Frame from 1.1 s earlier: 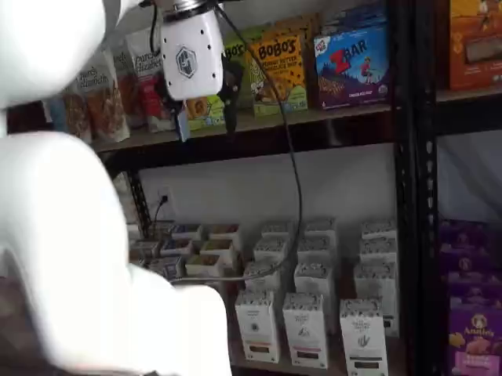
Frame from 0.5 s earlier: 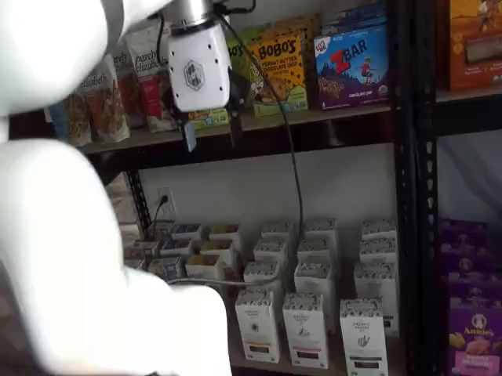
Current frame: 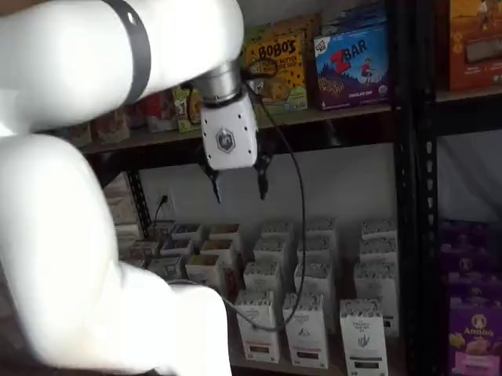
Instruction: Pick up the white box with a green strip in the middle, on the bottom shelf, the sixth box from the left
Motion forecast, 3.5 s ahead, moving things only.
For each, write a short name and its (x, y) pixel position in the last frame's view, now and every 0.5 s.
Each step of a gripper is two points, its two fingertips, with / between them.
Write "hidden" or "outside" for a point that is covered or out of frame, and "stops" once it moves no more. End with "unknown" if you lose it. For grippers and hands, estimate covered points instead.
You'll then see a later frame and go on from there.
gripper: (223, 194)/(262, 191) (243, 233)/(281, 232) (251, 271)/(287, 270) (259, 301)/(293, 299) (265, 316)/(298, 316) (285, 321)/(318, 321) (302, 317)/(334, 317) (314, 312)/(345, 312)

